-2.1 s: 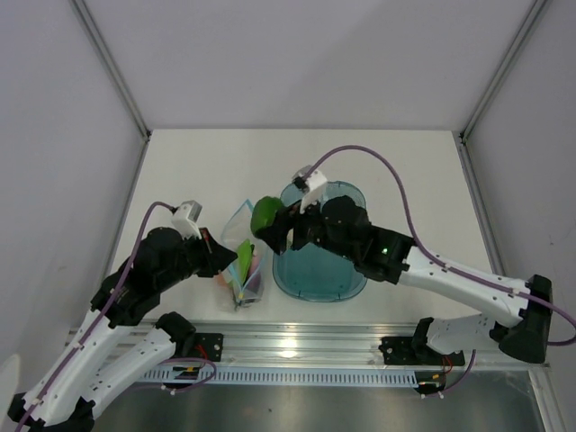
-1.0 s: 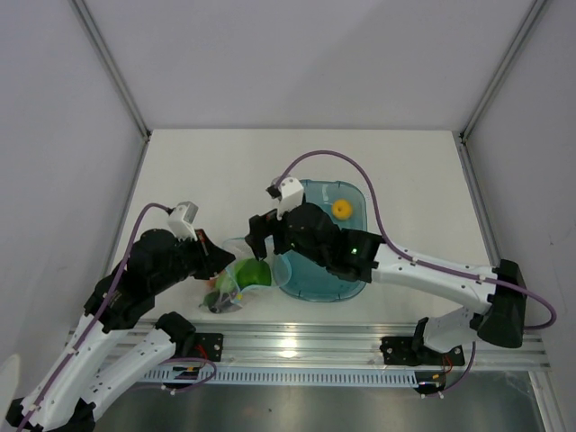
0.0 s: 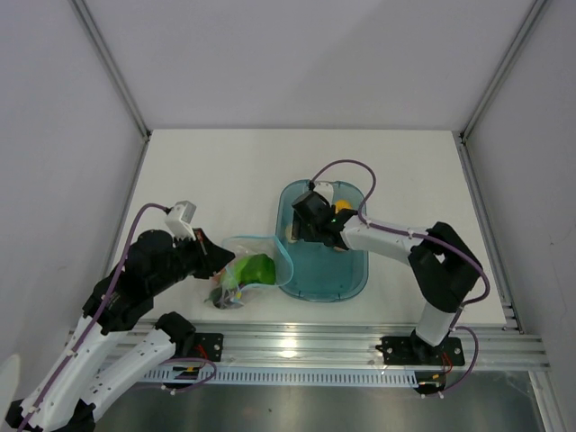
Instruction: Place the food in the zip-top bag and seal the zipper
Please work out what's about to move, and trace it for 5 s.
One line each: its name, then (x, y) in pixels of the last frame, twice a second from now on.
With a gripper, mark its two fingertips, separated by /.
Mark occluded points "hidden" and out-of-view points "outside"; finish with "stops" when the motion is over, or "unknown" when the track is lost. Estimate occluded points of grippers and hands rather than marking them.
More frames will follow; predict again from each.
white egg: (293, 232) hidden (293, 230) (293, 229) (293, 229) hidden (279, 245) hidden (274, 273) stops
robot's right gripper: (296, 232)/(317, 233) (286, 231)/(305, 233) (287, 227)/(304, 230) (287, 226)/(301, 228) (294, 227)/(306, 228) (292, 214)/(306, 211) (272, 260)/(280, 249) (259, 265)/(280, 244) (307, 206)/(332, 205) (324, 231)/(347, 233) (324, 238)/(346, 238)

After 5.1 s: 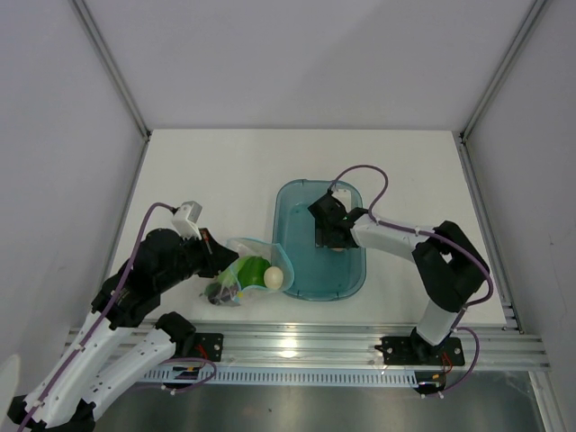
pinkish-brown egg: (337, 242) hidden (295, 226) hidden hidden (265, 261) stops
robot's right gripper: (324, 241)/(346, 241) (326, 242)/(342, 242) (302, 225)/(317, 222) (262, 261)/(272, 249) (252, 265)/(273, 243) (285, 216)/(313, 208) (310, 177)/(340, 181) (320, 202)/(348, 203) (323, 206)/(349, 206) (328, 209)/(348, 209) (324, 209)/(342, 209)

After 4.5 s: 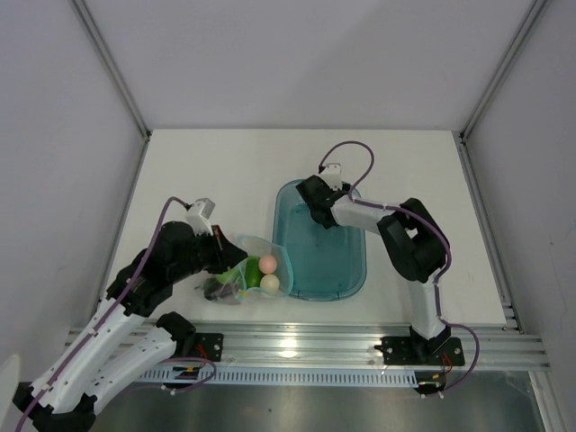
clear zip-top bag with blue zipper: (244, 269) (243, 270) (243, 271) (243, 272) (244, 273) (241, 276) (238, 278) (242, 274) (242, 276) (239, 281) (238, 283)
white egg: (269, 284) (269, 286) (268, 287) (270, 287) (275, 281) (276, 273) (275, 272) (275, 279) hidden hidden hidden
yellow-orange round fruit: hidden hidden (283, 223) (268, 255) (253, 262) (239, 263) (232, 266) (235, 259) hidden hidden hidden
light green vegetable: (229, 274) (228, 274) (228, 274) (227, 274) (229, 278) (229, 284) (229, 286) (229, 281) (231, 281) (234, 286) (235, 289)
purple eggplant: (221, 292) (221, 291) (221, 291) (221, 292) (224, 298) (229, 304) (230, 306) (227, 300) (226, 300) (229, 305) (232, 307)
robot's right gripper: (329, 209)/(347, 209) (322, 209)/(341, 208) (284, 221)/(299, 211) (267, 272)/(271, 255) (252, 276)/(259, 261) (237, 274)/(246, 256) (237, 274)/(249, 253) (257, 257)/(273, 236) (245, 306)/(265, 293) (250, 297)/(259, 295) (254, 288)/(257, 287)

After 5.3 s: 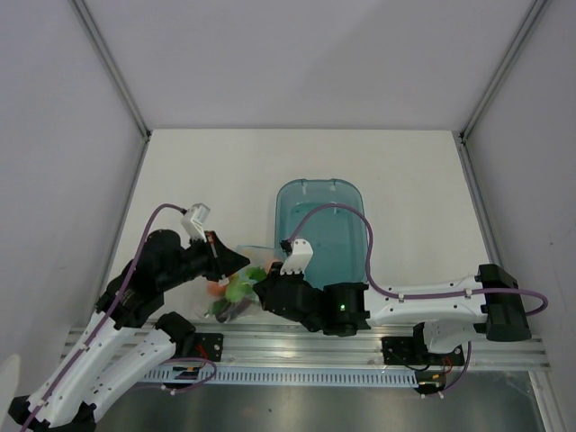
clear zip-top bag with blue zipper: (237, 283) (233, 266) (224, 258) (227, 257) (229, 275) (241, 303) (244, 308) (252, 307) (249, 302) (234, 295) (229, 292)
green bell pepper: (251, 279) (241, 261) (229, 244) (227, 242) (218, 256) (225, 284) (231, 290) (238, 290) (236, 287) (224, 287) (220, 286)
white egg: hidden hidden (211, 228) (209, 232) hidden (202, 300) hidden (214, 303) (213, 298) (200, 302) (195, 301)
pinkish-brown egg: (273, 266) (250, 242) (211, 247) (212, 250) hidden (217, 317) (224, 321) (230, 316) (226, 307) (217, 309) (213, 308)
yellow-orange round fruit: hidden hidden (207, 270) (215, 276) (222, 298) (238, 328) (248, 334) (252, 331) (247, 322) (241, 318) (239, 316)
light green vegetable: (236, 291) (234, 279) (231, 268) (238, 265) (240, 277) (253, 301) (260, 305) (264, 304) (261, 297) (252, 289) (248, 285)
orange toy carrot: (217, 287) (218, 290) (224, 290) (235, 288) (247, 300) (265, 325) (276, 328) (279, 327) (274, 318) (267, 311) (264, 307)
purple eggplant: (235, 309) (242, 296) (245, 283) (255, 277) (262, 284) (277, 301) (286, 303) (290, 305) (286, 298) (274, 289) (269, 284)
robot's left gripper: (249, 259)/(249, 259) (215, 250)/(235, 252) (166, 246)/(195, 241) (183, 228)/(206, 236) (205, 215)/(233, 243) (220, 244)/(235, 285) (242, 261)/(246, 301) (244, 266)/(248, 283) (248, 274)/(248, 274) (231, 261)/(231, 261) (233, 259)/(233, 259)
robot's right gripper: (258, 285)/(258, 285) (243, 260)/(243, 259) (233, 251)/(233, 251) (237, 230)/(237, 230) (231, 251)/(231, 251) (242, 281)/(242, 281) (247, 283)/(247, 282) (250, 280)/(250, 280) (251, 278)/(251, 278) (253, 266)/(257, 247) (255, 243)/(257, 231)

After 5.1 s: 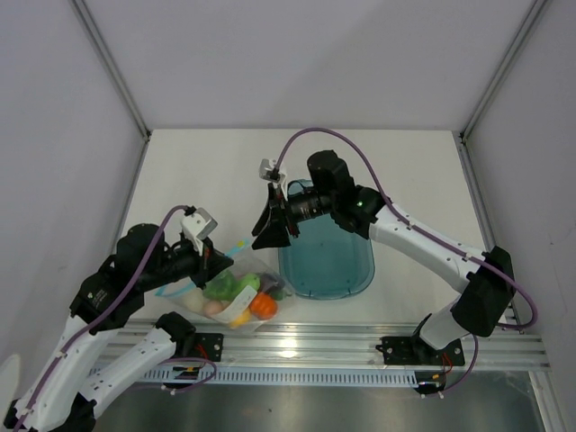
clear zip-top bag with blue zipper: (228, 291) (226, 290) (224, 290) (220, 288) (217, 287) (219, 287) (219, 288) (217, 287) (217, 289) (217, 287) (218, 283)
yellow-orange round fruit: (239, 315) (238, 314) (236, 313) (235, 310) (235, 306) (237, 307) (235, 308) (234, 306) (235, 308) (233, 307) (234, 303)
light green vegetable: (248, 284) (247, 284) (246, 283) (240, 279) (236, 277) (239, 279) (239, 281) (238, 279) (238, 281) (237, 279) (236, 277)
orange toy carrot: (263, 306) (262, 305) (260, 304) (257, 297) (256, 291) (258, 293) (258, 294) (257, 293) (257, 294) (256, 294) (257, 289)
purple eggplant: (267, 283) (266, 282) (265, 281) (260, 275) (255, 270) (257, 272) (257, 272) (256, 271) stops
robot's left gripper: (233, 259)/(233, 259) (234, 259)/(234, 259) (233, 260)/(233, 260) (225, 259)/(225, 259) (204, 245)/(221, 254) (212, 243)/(220, 247) (215, 245)/(225, 251) (214, 246)/(223, 251) (220, 248)/(221, 249) stops
robot's right gripper: (253, 247)/(252, 236) (248, 255)/(246, 249) (241, 261)/(241, 256) (231, 254)/(231, 254) (222, 258)/(222, 258) (221, 262)/(221, 262) (222, 261)/(222, 261) (222, 259)/(222, 259) (222, 262)/(222, 262) (218, 255)/(218, 255) (224, 246)/(224, 246)

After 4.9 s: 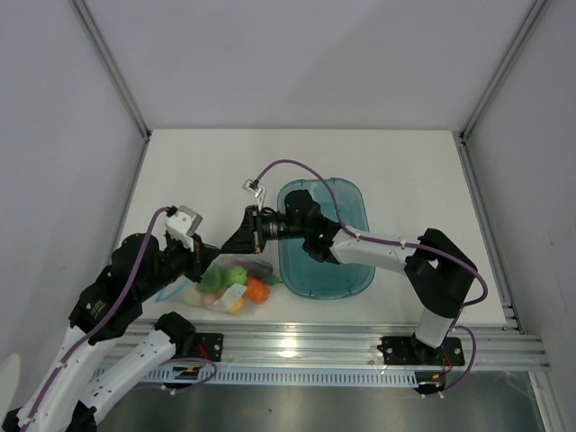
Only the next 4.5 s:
white egg: (192, 296) (201, 305) (200, 306) (200, 306) (198, 306) (196, 306) (194, 304) (194, 295) (199, 302) (201, 306)
robot's right gripper: (221, 249)/(221, 249) (230, 237)/(230, 236) (236, 250)/(234, 242) (229, 267)/(227, 262) (224, 266)/(224, 266) (222, 268)/(222, 268) (217, 258)/(217, 258) (223, 231)/(223, 231) (236, 252)/(237, 241) (228, 260)/(224, 250)

